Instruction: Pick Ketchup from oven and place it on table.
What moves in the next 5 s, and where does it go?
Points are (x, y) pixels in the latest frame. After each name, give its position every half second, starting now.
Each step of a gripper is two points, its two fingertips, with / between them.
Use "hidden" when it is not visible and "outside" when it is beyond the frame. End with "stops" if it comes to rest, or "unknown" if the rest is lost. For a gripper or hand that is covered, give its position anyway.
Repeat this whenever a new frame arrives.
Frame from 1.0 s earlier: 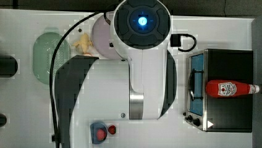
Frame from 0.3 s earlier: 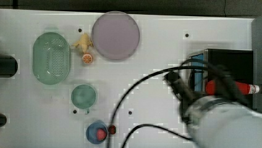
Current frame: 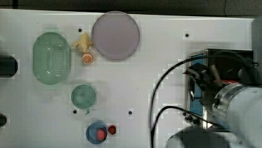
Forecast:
red ketchup bottle: (232, 89) (232, 89) (232, 89) hidden hidden hidden (239, 78) hidden hidden hidden hidden
gripper: (207, 103)/(194, 76) (232, 108)/(227, 83) (236, 100)/(233, 78) (225, 103)/(223, 83) (228, 102)/(229, 84) (232, 98)/(232, 82) (231, 92)/(227, 73) (194, 61)/(183, 43) (143, 71)/(131, 59) (143, 87)/(134, 76) (143, 90)/(134, 80)

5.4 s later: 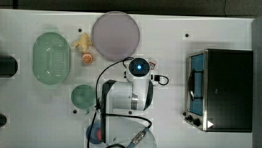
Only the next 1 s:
gripper: (142, 92)/(131, 79) (141, 74)/(128, 59) (148, 61)/(129, 39)

